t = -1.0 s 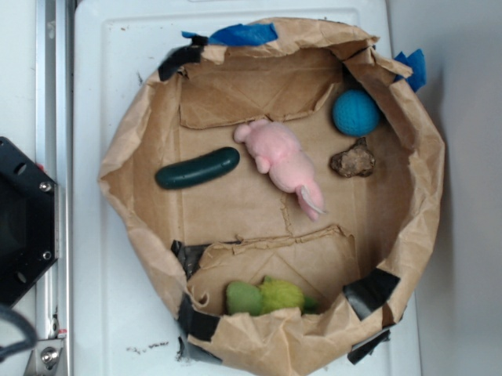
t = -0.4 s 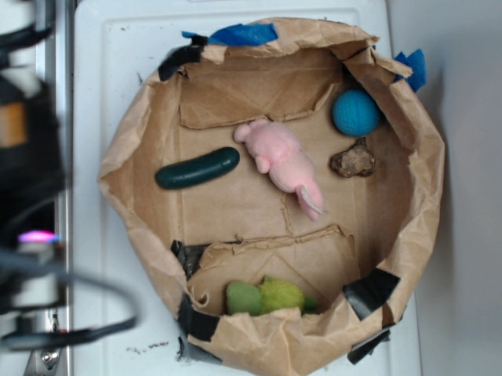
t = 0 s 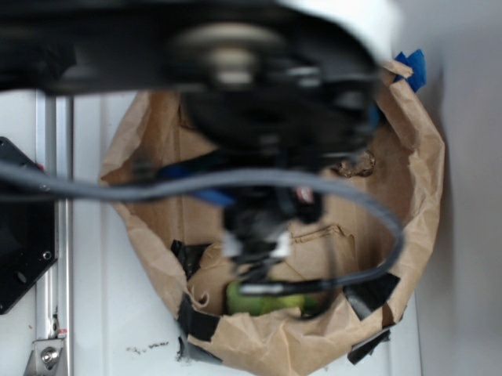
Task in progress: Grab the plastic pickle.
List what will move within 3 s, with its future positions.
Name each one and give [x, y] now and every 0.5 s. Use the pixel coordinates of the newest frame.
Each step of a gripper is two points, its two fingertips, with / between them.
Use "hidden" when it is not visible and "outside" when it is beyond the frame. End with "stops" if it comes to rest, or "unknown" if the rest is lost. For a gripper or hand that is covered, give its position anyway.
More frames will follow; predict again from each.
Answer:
dark green plastic pickle: [198, 169] [198, 169] [198, 169] [198, 169] [198, 170] [192, 169] [231, 154]
black robot gripper: [263, 129]/[257, 204] [277, 106]/[272, 171] [224, 125]/[224, 181] [207, 138]/[209, 189] [196, 157]/[198, 184] [193, 155]/[190, 183] [233, 138]/[229, 172]

